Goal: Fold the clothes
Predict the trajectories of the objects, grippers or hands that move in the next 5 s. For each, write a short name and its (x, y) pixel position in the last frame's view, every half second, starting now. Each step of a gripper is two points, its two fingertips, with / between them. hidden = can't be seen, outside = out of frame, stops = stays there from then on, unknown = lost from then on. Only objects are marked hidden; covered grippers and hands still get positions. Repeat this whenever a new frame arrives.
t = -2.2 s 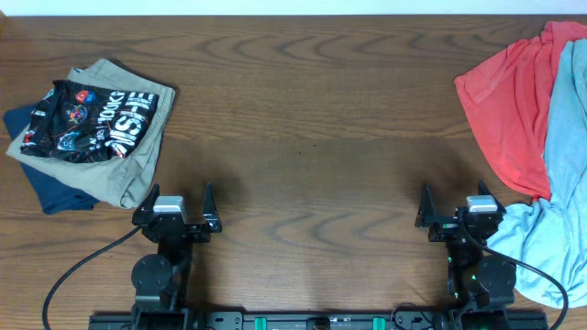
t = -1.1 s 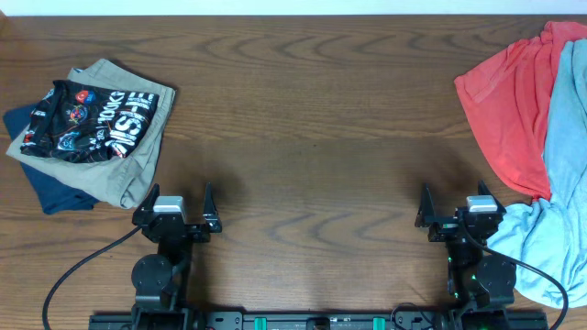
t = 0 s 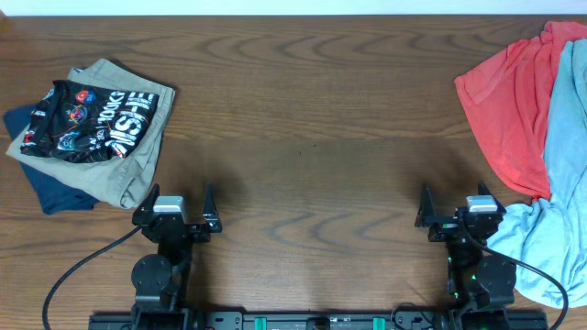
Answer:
light blue shirt: (561, 194) (561, 194) (561, 194) (561, 194) (561, 194) (561, 194) (561, 194) (561, 191) (561, 174) (561, 146) (533, 131)
robot's left gripper: (158, 188)/(208, 188) (158, 188)/(208, 188) (167, 191)/(214, 191) (172, 195)/(220, 194) (175, 203)/(222, 201) stops
robot's right gripper: (426, 185)/(477, 182) (424, 185)/(474, 181) (421, 191)/(470, 186) (418, 188)/(466, 185) (446, 194)/(490, 211) (475, 212)/(511, 240) (491, 226)/(512, 247) (495, 239)/(495, 239) (515, 181)/(515, 181) (540, 113)/(540, 113) (496, 84)/(496, 84)

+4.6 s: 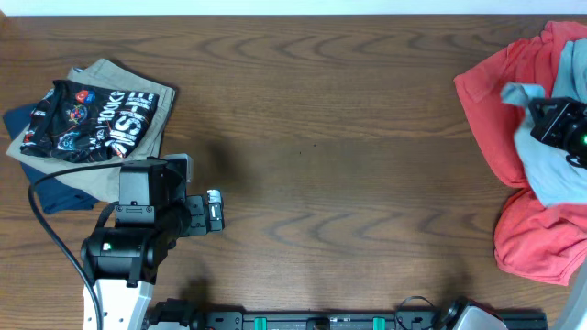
light blue shirt: (561, 139) (526, 129) (468, 139) (451, 149) (445, 157) (444, 159) (446, 159) (395, 134) (366, 122) (364, 122) (355, 125)
red shirt: (534, 142) (534, 143) (534, 147) (530, 149) (530, 149) (530, 149) (530, 149) (522, 152) stops
robot's left gripper: (175, 203)/(222, 201) (175, 203)/(222, 201) (175, 203)/(222, 201) (175, 199)/(222, 197) (205, 170)/(246, 169) (278, 167)/(314, 169) (333, 176)/(343, 177) (256, 109)/(257, 109) (215, 145)/(249, 127) (317, 174)/(352, 169) (334, 170)/(335, 169)
robot's right gripper: (534, 101)/(534, 101) (481, 85)/(481, 85) (367, 119)/(367, 119) (318, 135)/(321, 133) (368, 123)/(412, 113) (433, 147)/(480, 154) (437, 149)/(484, 158) (442, 151)/(490, 160) (443, 152)/(491, 161) (442, 156)/(491, 165) (447, 156)/(496, 165)

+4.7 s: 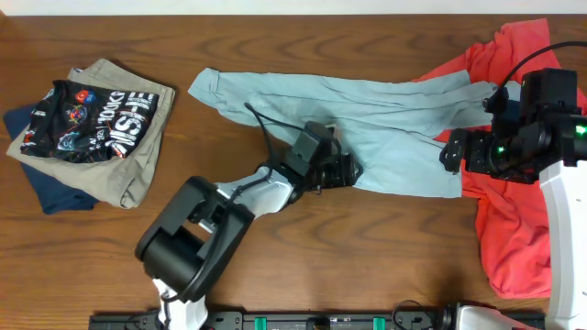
light blue shirt: (364, 122) (348, 127) (332, 132) (323, 134) (326, 132) (316, 138) (307, 143) (297, 148) stops
robot's left gripper: (346, 172)/(368, 170) (291, 164)/(292, 164) (193, 192)/(229, 172) (236, 215)/(270, 204) (283, 203)/(311, 195) (283, 224)/(284, 223) (187, 224)/(188, 223) (176, 226)/(177, 225) stops
robot's right gripper: (442, 156)/(491, 165) (452, 152)/(503, 161) (450, 160)/(500, 168) (450, 161)/(500, 169) (450, 162)/(500, 170) (450, 162)/(500, 170) (456, 163)/(481, 168) (451, 163)/(451, 163) (462, 156)/(462, 156) (527, 162)/(532, 165) (478, 121)/(484, 123)

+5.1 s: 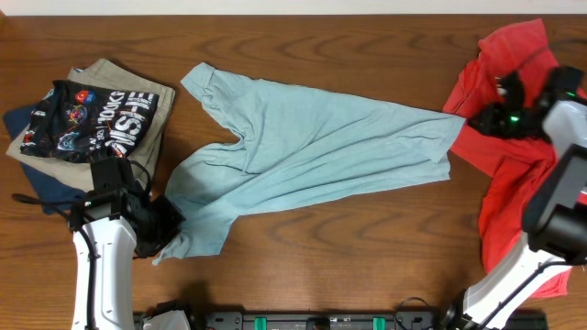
light blue shirt: (297, 153) (297, 153) (297, 153) (297, 152) (297, 151) (286, 145) (283, 143) (283, 143) (286, 144) (305, 152) (327, 155)
red shirt: (527, 158) (534, 168) (542, 178) stops
robot's left gripper: (176, 228)/(177, 227) (176, 228)/(177, 227) (176, 227)/(177, 227) (176, 227)/(176, 226) (176, 228)/(177, 227) (175, 225)/(176, 224) (174, 222)/(175, 221) (174, 222)/(175, 221) (174, 222)/(175, 221) (193, 217)/(194, 216) (180, 178)/(181, 178)
robot's right gripper: (467, 121)/(472, 122) (460, 113)/(464, 113) (539, 120)/(558, 134) (467, 128)/(488, 141) (419, 122)/(419, 122) (412, 50)/(448, 59) (406, 125)/(443, 133) (379, 125)/(408, 130) (401, 145)/(401, 145) (445, 171)/(445, 171) (475, 152)/(475, 152)

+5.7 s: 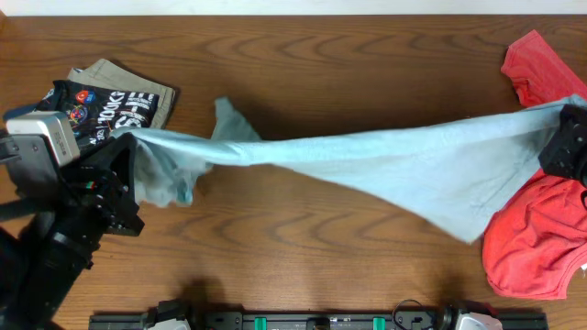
light blue shirt: (358, 159) (350, 140) (333, 75) (334, 54) (341, 96) (338, 144) (338, 139) (338, 122) stops
robot's left gripper: (124, 139)/(126, 139) (157, 80)/(159, 80) outside outside (233, 152)/(234, 152) (230, 250)/(231, 250) (222, 210)/(223, 210) (202, 153)/(203, 153) (204, 129)/(207, 127) (190, 181)/(222, 164) (188, 189)/(218, 174)
robot's right gripper: (566, 107)/(566, 107) (517, 76)/(517, 76) outside outside (500, 130)/(500, 130) (476, 224)/(476, 224) (483, 199)/(483, 199) (487, 154)/(487, 154) (490, 122)/(499, 127) (474, 146)/(498, 157) (472, 176)/(472, 176)

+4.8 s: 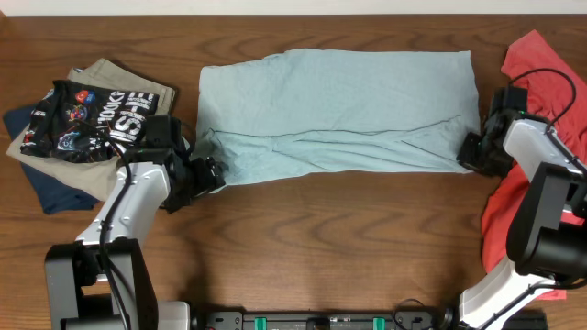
light blue shirt: (335, 116) (339, 123) (349, 131) (354, 134) stops
robot's left gripper: (188, 195)/(220, 179) (193, 179)/(210, 170) (201, 190)/(214, 185) (211, 180)/(224, 175) (212, 189)/(217, 187) stops
robot's right gripper: (471, 167)/(474, 168) (473, 187)/(473, 187) (484, 207)/(484, 207) (476, 208)/(486, 212) (474, 159)/(489, 166) (471, 154)/(484, 159) (470, 156)/(482, 161) (477, 158)/(477, 158) (482, 150)/(490, 154) (475, 158)/(482, 161) (480, 160)/(480, 160)

